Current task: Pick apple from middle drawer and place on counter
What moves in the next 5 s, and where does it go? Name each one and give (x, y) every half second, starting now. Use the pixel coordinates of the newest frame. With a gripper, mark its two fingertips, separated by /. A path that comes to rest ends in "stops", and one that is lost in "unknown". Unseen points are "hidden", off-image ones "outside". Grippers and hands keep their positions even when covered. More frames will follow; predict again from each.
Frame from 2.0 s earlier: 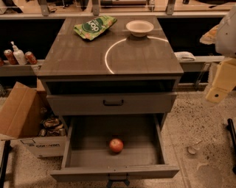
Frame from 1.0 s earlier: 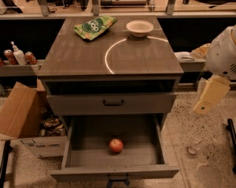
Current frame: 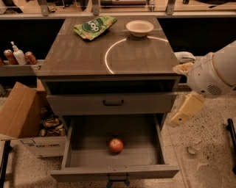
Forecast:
robot gripper: (173, 69)/(170, 125) (160, 81)/(153, 132) (146, 94)/(137, 141) (144, 99)/(136, 136) (141, 103)/(135, 131) (141, 103)/(135, 131) (146, 93)/(137, 142) (149, 98)/(143, 140) (149, 100)/(145, 139) (142, 110)/(142, 150) (136, 121)/(138, 160)

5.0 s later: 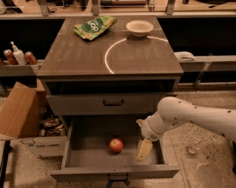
red apple: (116, 145) (116, 145) (116, 145) (116, 145) (116, 145) (116, 145) (116, 145) (119, 142) (126, 139) (138, 132) (143, 126)
robot gripper: (136, 121)/(138, 160) (135, 122)/(136, 160) (133, 123)/(131, 159) (129, 125)/(126, 160) (124, 126)/(122, 160) (120, 130)/(118, 159) (116, 136)/(114, 153) (118, 133)/(117, 152) (123, 130)/(124, 149) (134, 122)/(136, 143) (139, 115)/(141, 138)

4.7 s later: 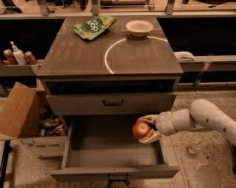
red apple: (142, 130) (144, 124) (147, 117) (150, 106) (152, 96) (148, 78) (142, 64) (135, 56) (130, 54) (125, 52) (122, 50)
robot gripper: (138, 120)/(140, 141) (139, 113)/(142, 136) (141, 106)/(144, 130) (145, 94)/(148, 119) (146, 85)/(149, 110) (144, 67)/(146, 92) (139, 53)/(139, 77) (133, 45)/(131, 68) (129, 44)/(125, 65) (125, 42)/(120, 62) (122, 41)/(117, 60)

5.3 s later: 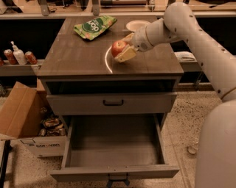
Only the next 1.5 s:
robot gripper: (120, 40)/(115, 59) (122, 38)/(116, 62) (124, 35)/(117, 64) (125, 33)/(117, 66)

